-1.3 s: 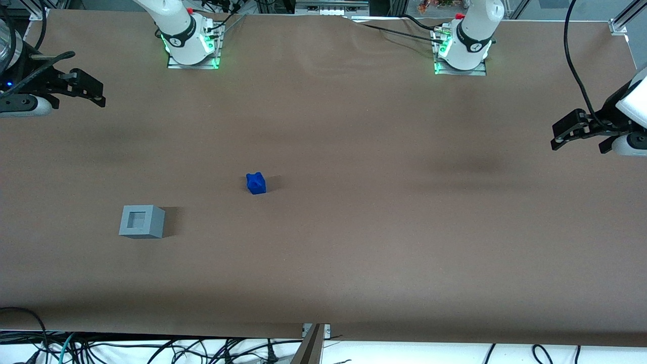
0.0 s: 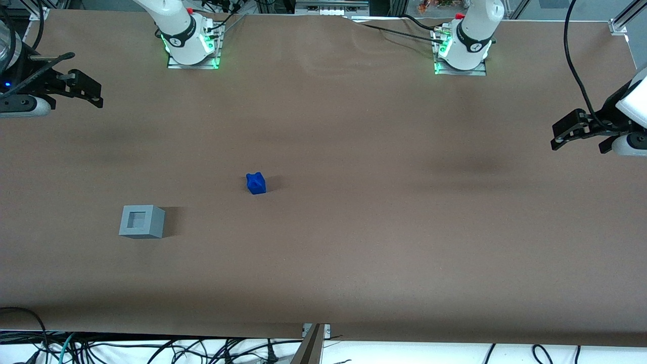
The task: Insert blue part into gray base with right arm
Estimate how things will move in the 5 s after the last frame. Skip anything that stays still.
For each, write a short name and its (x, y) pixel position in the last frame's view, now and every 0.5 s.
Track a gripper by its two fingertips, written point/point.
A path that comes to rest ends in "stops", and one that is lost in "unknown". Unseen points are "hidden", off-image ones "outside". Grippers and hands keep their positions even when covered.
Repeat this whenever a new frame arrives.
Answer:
blue part: (257, 183) (257, 183) (257, 183) (257, 183) (257, 183) (257, 183) (257, 183) (245, 185) (198, 192) (141, 205) (120, 212)
gripper: (55, 105)/(98, 103) (56, 106)/(99, 104) (65, 112)/(107, 109) (154, 152)/(189, 150) (226, 185)/(254, 185) (241, 183)/(267, 182) (246, 181)/(267, 180) (247, 182)/(261, 181) (164, 187)/(181, 185) (104, 201)/(121, 199) (111, 210)/(127, 210)

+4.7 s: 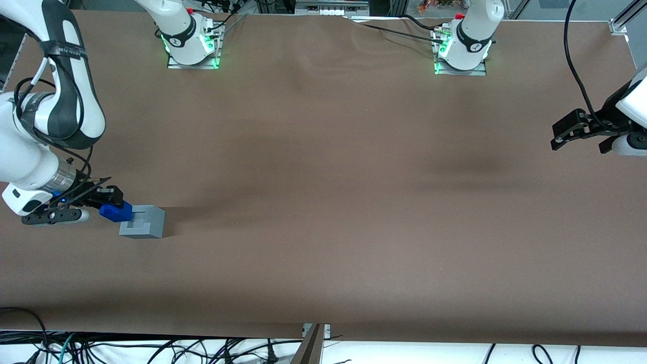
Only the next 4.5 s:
blue part: (115, 211) (124, 213) (126, 214) stops
gripper: (104, 207)/(121, 206) (113, 211)/(128, 210) (116, 212)/(131, 211) (116, 215)/(131, 214) (116, 216)/(132, 215) (118, 216)/(133, 216) (120, 216)/(134, 216) (111, 217)/(137, 216) (76, 191)/(109, 187) (44, 125)/(85, 120)

